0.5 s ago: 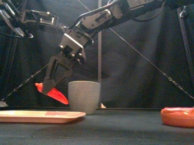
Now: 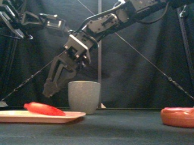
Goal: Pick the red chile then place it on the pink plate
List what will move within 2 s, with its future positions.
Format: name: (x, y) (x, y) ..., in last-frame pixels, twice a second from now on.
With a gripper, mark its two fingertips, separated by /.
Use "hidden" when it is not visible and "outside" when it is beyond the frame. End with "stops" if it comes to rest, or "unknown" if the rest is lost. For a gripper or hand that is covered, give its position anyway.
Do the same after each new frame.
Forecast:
right gripper: (44, 94)/(48, 97) (89, 46)/(90, 51) (122, 24)/(121, 31) (136, 18)/(134, 26) (148, 14)/(144, 21)

